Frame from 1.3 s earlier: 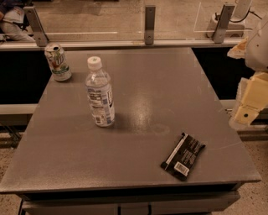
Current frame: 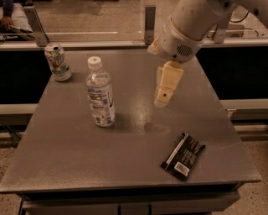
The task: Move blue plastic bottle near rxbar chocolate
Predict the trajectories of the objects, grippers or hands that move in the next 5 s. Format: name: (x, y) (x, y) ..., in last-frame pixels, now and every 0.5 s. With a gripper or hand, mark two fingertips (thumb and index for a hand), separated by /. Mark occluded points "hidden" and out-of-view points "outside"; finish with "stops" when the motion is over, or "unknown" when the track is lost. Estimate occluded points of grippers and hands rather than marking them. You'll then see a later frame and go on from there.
clear plastic water bottle: (100, 93) (100, 93) (100, 93) (100, 93) (100, 93) (100, 93) (99, 93) (98, 92) (96, 91) (116, 84) (135, 77)
robot gripper: (159, 105)/(148, 50) (148, 98)/(136, 47) (137, 91)/(123, 44) (127, 87)/(112, 42) (121, 90)/(102, 43) (114, 94)/(93, 43) (104, 95)/(86, 53) (92, 94)/(81, 67) (87, 93)/(79, 74) (107, 87)/(98, 67) (127, 80)/(117, 60)
human hand: (12, 25)/(8, 29) outside outside outside outside (21, 21)/(19, 26) (23, 21)/(20, 25) (25, 20)/(22, 24) (18, 24)/(15, 28) outside outside

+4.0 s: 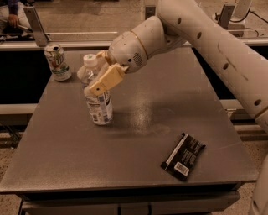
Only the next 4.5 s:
clear plastic water bottle: (96, 91) (116, 84) (135, 77) (153, 75) (170, 86) (181, 93) (178, 98) (177, 103) stops
robot gripper: (87, 93)/(79, 74) (107, 87)/(98, 67) (127, 80)/(117, 60) (146, 79)/(137, 58) (164, 88)/(156, 68) (175, 93)/(168, 74) (173, 100)/(164, 79) (182, 115)/(163, 75) (194, 119)/(168, 64) (202, 118)/(174, 55)
human hand: (18, 24)/(15, 28) outside outside outside outside (6, 28)/(4, 33) (6, 27)/(4, 32) stops

